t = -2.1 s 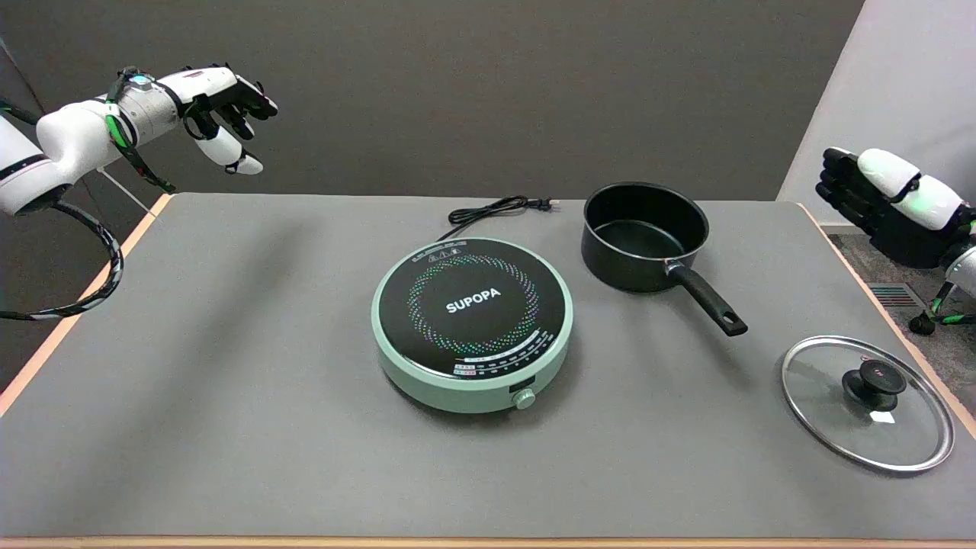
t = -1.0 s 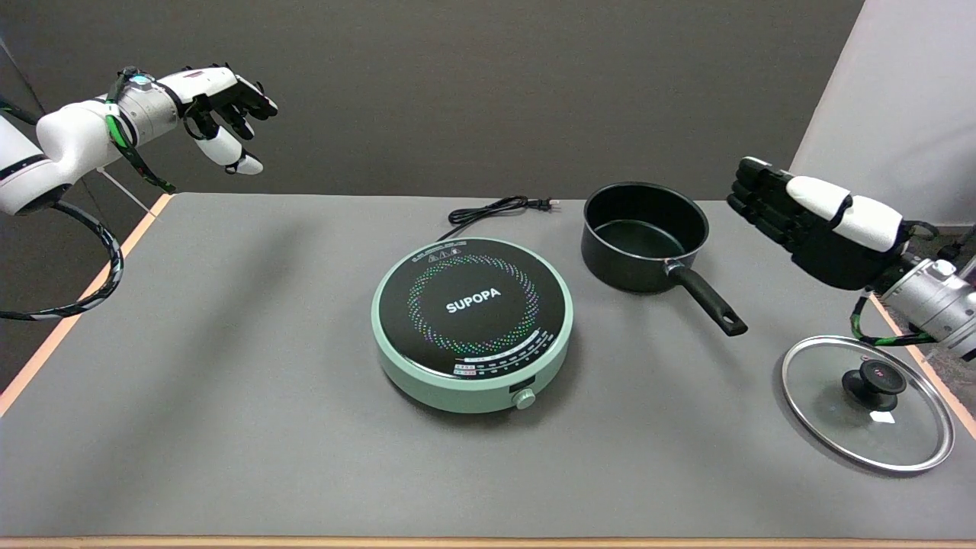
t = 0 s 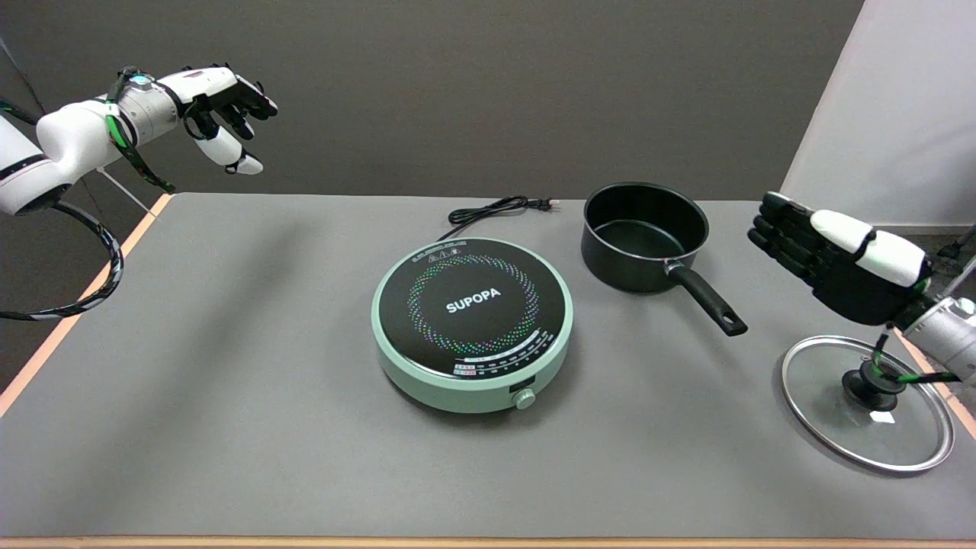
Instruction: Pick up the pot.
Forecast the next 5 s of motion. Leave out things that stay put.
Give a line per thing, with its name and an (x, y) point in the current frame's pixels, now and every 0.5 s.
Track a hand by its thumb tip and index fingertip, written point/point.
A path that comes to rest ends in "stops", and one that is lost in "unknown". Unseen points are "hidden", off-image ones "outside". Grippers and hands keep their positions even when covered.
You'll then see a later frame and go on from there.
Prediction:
right robot hand: (816, 218)/(767, 198) (827, 253)/(785, 241) (823, 247)/(786, 238) (817, 229)/(781, 221) (815, 208)/(779, 199) (816, 201)/(780, 192) (819, 208)/(781, 198) (827, 215)/(785, 205) (833, 215)/(797, 192) (839, 206)/(812, 178) (851, 196)/(826, 169)

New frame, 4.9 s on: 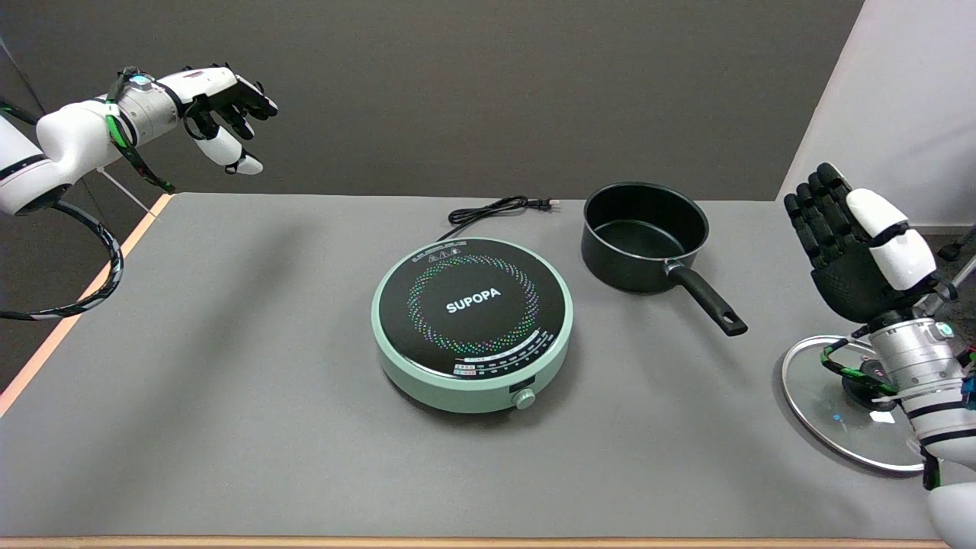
right robot hand: (852, 195)/(825, 169) (843, 201)/(831, 169) (819, 227)/(837, 172) (769, 242)/(831, 147) (710, 256)/(800, 137) (636, 268)/(728, 153) (608, 302)/(698, 180) (628, 322)/(706, 206) (637, 319)/(706, 211) (633, 321)/(703, 221) (631, 328)/(705, 235)

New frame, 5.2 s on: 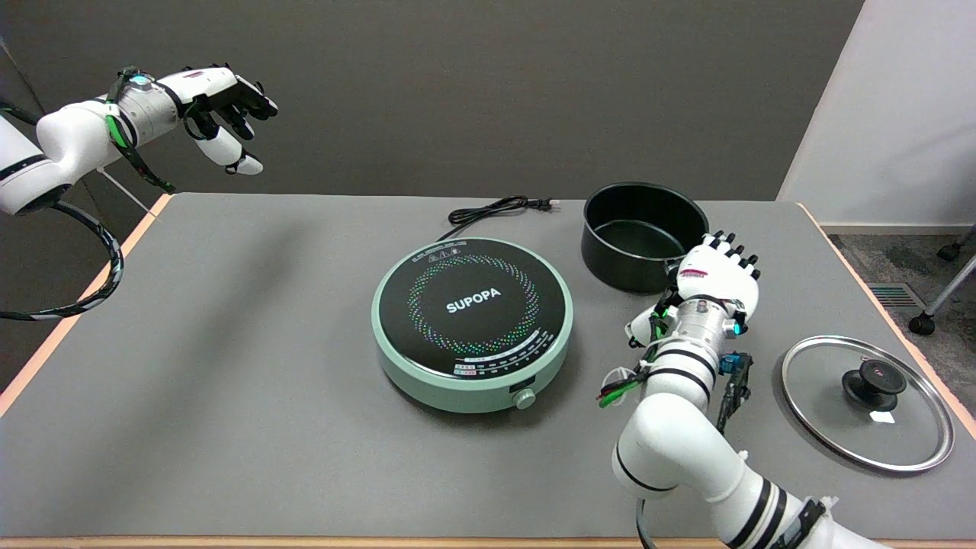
right robot hand: (630, 329)/(706, 239) (617, 317)/(704, 243) (608, 307)/(702, 245) (618, 311)/(713, 244) (631, 319)/(730, 250) (625, 317)/(720, 251) (624, 307)/(711, 252) (632, 297)/(711, 251) (629, 299)/(719, 242) (627, 303)/(714, 250) (619, 309)/(701, 259)

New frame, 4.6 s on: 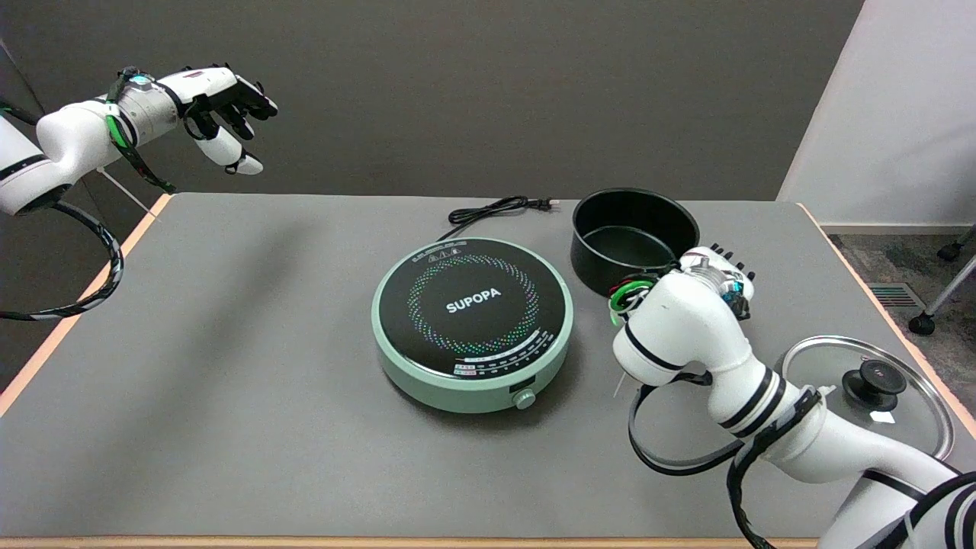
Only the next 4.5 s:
black saucepan: (644, 252) (644, 252) (639, 253) (608, 256) (609, 252) (620, 247) (661, 230) (702, 210) (692, 185) (676, 163)
right robot hand: (627, 303)/(712, 252) (617, 310)/(698, 261) (623, 310)/(684, 277) (625, 310)/(677, 283) (635, 303)/(686, 275) (647, 296)/(699, 264) (697, 282)/(745, 251) (753, 270)/(794, 236) (762, 242)/(798, 207) (759, 218)/(791, 181)

